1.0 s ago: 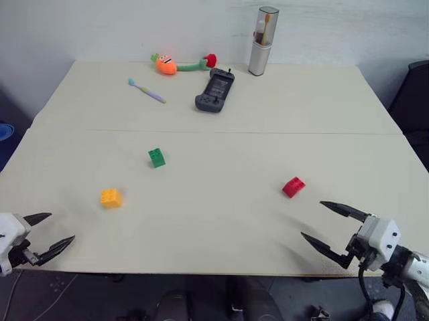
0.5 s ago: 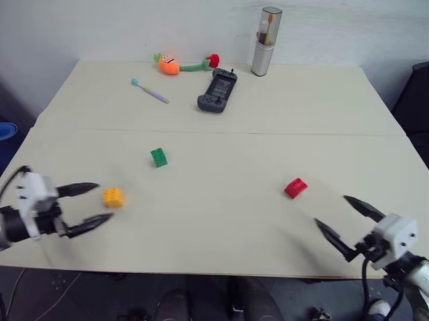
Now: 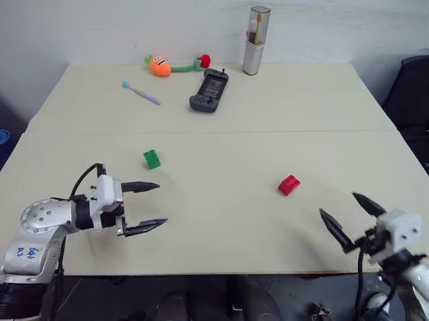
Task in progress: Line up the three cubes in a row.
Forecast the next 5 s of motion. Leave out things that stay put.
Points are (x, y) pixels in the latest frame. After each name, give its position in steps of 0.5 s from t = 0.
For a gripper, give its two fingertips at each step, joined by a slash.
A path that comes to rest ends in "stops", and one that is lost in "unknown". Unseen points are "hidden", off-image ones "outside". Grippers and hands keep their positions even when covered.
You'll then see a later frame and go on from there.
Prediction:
red toy brick: (294, 187) (294, 187) (296, 186) (252, 199) stops
green toy brick: (157, 157) (157, 157) (157, 157) (157, 157) (157, 157) (157, 157) (157, 157) (157, 157) (177, 172) (198, 188) (211, 197)
left gripper: (160, 186)/(168, 219) (167, 192)/(174, 224) (165, 191)/(173, 223) (165, 198)/(172, 230) (137, 187)/(151, 217) (24, 211)/(54, 221) (120, 136)/(137, 155) (155, 149)/(164, 169) (178, 165)/(184, 182) (201, 181)/(203, 196) (200, 189)/(203, 204)
right gripper: (352, 193)/(319, 209) (310, 174)/(290, 190) (301, 179)/(288, 189) (249, 189)/(247, 205) (249, 181)/(251, 214) (296, 173)/(282, 202) (291, 161)/(274, 192) (289, 167)/(271, 197) (289, 174)/(274, 207) (289, 181)/(276, 216) (287, 183)/(276, 219)

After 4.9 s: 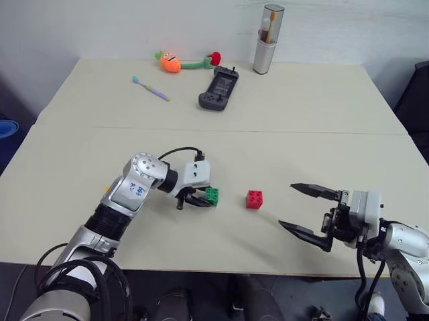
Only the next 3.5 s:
yellow toy brick: (112, 197) (112, 197) (112, 197) (112, 197) (112, 197) (124, 195) (158, 191) (164, 192)
left gripper: (215, 191)/(215, 205) (140, 183)/(152, 201) (65, 175)/(88, 197) (58, 193)/(90, 200) (95, 196)/(127, 193) (118, 190)/(132, 191) (159, 182)/(162, 197) (167, 183)/(167, 197)
right gripper: (290, 185)/(278, 220) (275, 178)/(265, 215) (260, 171)/(252, 209) (254, 173)/(247, 212) (252, 175)/(247, 214) (256, 177)/(249, 215) (267, 178)/(259, 214) (275, 179)/(265, 216)

